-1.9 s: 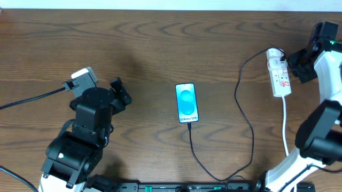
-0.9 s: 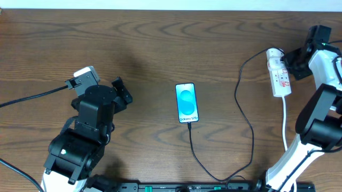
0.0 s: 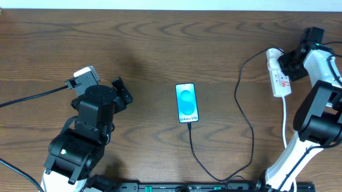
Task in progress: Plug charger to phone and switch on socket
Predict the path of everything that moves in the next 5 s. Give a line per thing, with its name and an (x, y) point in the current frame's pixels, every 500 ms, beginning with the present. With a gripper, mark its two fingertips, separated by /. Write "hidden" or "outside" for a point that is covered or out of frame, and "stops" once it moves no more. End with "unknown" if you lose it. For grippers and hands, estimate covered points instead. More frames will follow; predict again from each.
robot's right gripper: (285, 70)/(285, 70) (284, 72)/(284, 72) (293, 66)/(293, 66) (291, 66)/(291, 66) (287, 70)/(287, 70) (290, 72)/(290, 72) (289, 67)/(289, 67) (284, 71)/(284, 71) (284, 71)/(284, 71) (285, 71)/(285, 71) (290, 66)/(290, 66)

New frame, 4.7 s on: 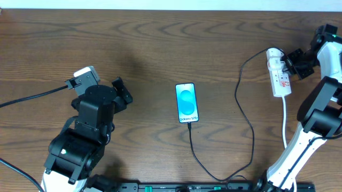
robot's right gripper: (286, 70)/(286, 70) (290, 67)/(290, 67) (285, 70)/(285, 70) (285, 72)/(285, 72) (337, 50)/(337, 50) outside outside outside outside outside outside

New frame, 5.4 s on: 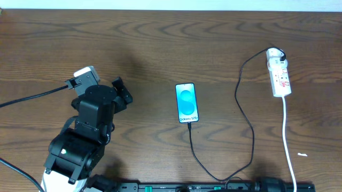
robot's right gripper: outside outside outside outside (336, 111)/outside (288, 65)/(327, 67) (276, 72)/(312, 72) (267, 104)/(305, 102) (260, 103)/(292, 103) (258, 107)/(287, 111) (261, 107)/(290, 112)

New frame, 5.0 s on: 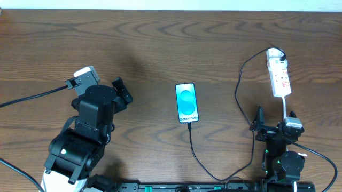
robot's left gripper: (93, 90)/(120, 79) (93, 90)/(120, 79) (93, 90)/(120, 79) (93, 90)/(120, 79) (93, 90)/(120, 79) (93, 90)/(120, 79) (93, 90)/(120, 79) (93, 90)/(120, 79) (90, 94)/(117, 83) (72, 121)/(95, 107) (78, 116)/(97, 104)

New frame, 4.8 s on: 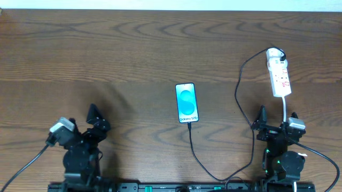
robot's left gripper: (73, 118)/(93, 105) (77, 115)/(97, 104) (77, 114)/(101, 106) (79, 113)/(103, 106) stops

